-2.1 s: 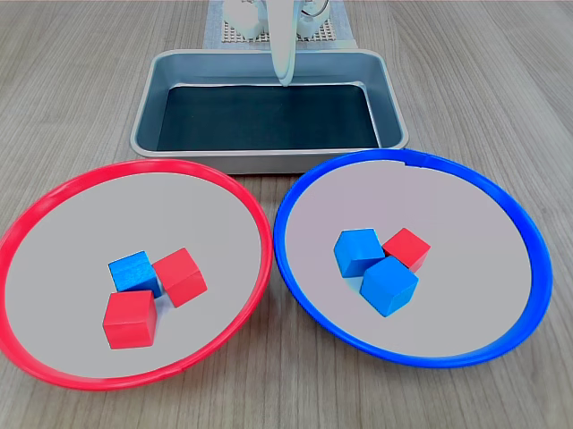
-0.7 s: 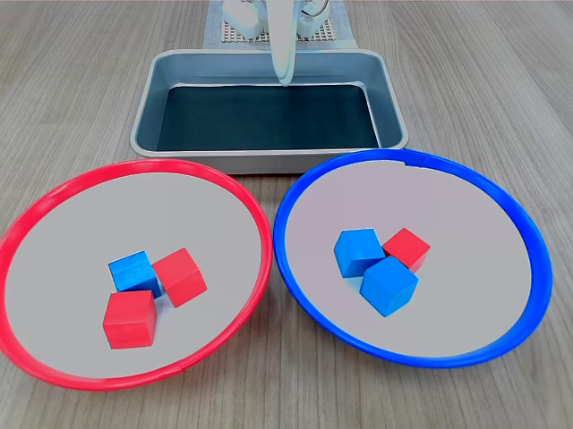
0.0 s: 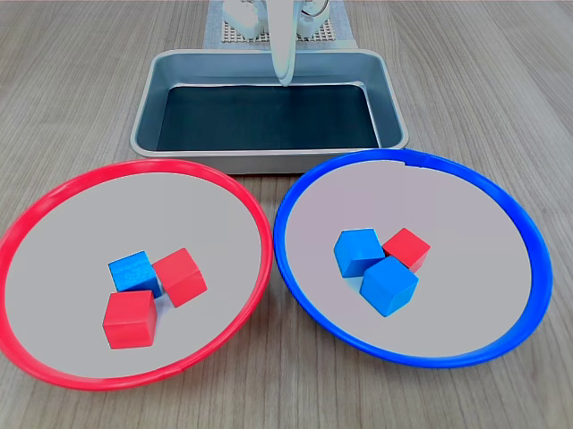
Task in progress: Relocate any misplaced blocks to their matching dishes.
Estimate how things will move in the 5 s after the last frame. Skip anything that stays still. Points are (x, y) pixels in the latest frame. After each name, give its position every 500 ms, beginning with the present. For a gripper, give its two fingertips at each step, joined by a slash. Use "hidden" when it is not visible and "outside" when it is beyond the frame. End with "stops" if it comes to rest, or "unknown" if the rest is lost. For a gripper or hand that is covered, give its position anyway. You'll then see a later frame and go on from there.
white robot gripper: (286, 84)/(282, 77) (286, 84)/(282, 77) (284, 82)/(280, 76) (280, 80)/(277, 73) (277, 50)/(279, 46) (291, 85)/(313, 93) (332, 154)/(381, 177) (367, 209)/(429, 239) (368, 225)/(428, 258) (365, 230)/(424, 267) (371, 233)/(419, 259)

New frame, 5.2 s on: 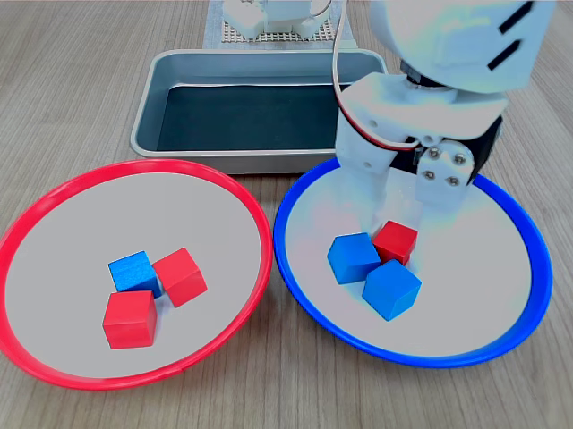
red cube: (395, 243) (362, 170) (275, 205) (188, 239) (182, 270) (181, 298) (181, 307) stops
red cube: (180, 277) (180, 277) (180, 277) (180, 277) (180, 277) (177, 271) (174, 266) (173, 261) stops
white robot gripper: (373, 234)/(417, 256) (339, 176)/(381, 200) (266, 207)/(285, 236) (192, 237)/(188, 272) (187, 265)/(180, 305) (180, 270)/(169, 323) (166, 247)/(156, 293) (149, 210)/(142, 242) (141, 209)/(141, 238) (138, 225)/(146, 259) (135, 241)/(151, 279)

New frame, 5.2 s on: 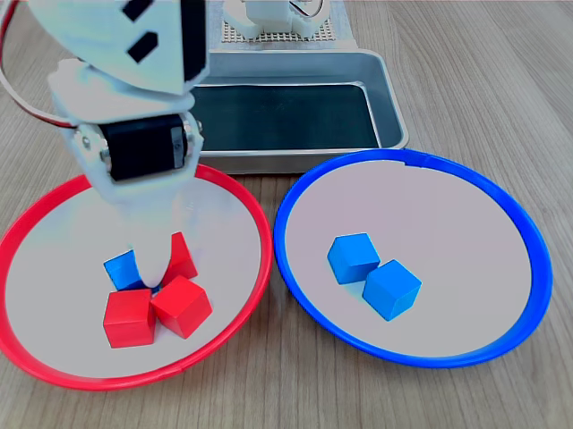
blue cube: (132, 275) (132, 275) (128, 273) (128, 275) (129, 263) (168, 225) (331, 217) (394, 218) (399, 235) (393, 246) (392, 248)
red cube: (172, 259) (172, 259) (172, 259) (172, 259) (175, 258) (185, 254) stops
red cube: (130, 318) (130, 318) (115, 316) stops
white robot gripper: (134, 246)/(152, 286) (133, 248)/(158, 290) (124, 251)/(141, 296) (122, 254)/(137, 299) (122, 248)/(136, 290) (155, 214)/(175, 256) (310, 213)/(346, 246) (372, 215)/(410, 245) (377, 228)/(416, 259) (369, 236)/(415, 265) (328, 184)/(363, 205)

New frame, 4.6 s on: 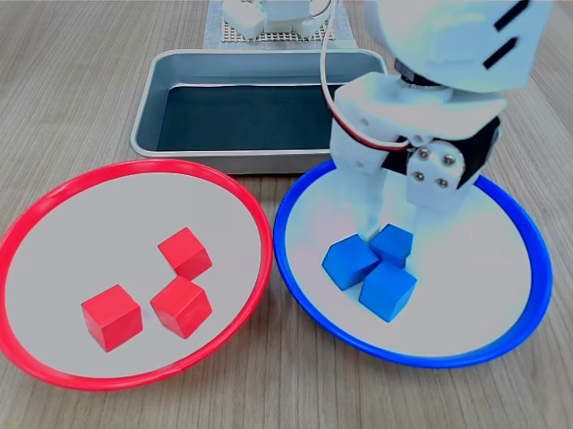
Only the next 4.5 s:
white robot gripper: (367, 238)/(415, 266) (318, 170)/(350, 189) (270, 103)/(286, 112) (234, 51)/(237, 53) (251, 63)/(251, 61) (268, 74)/(265, 69) (281, 83)/(277, 76) stops

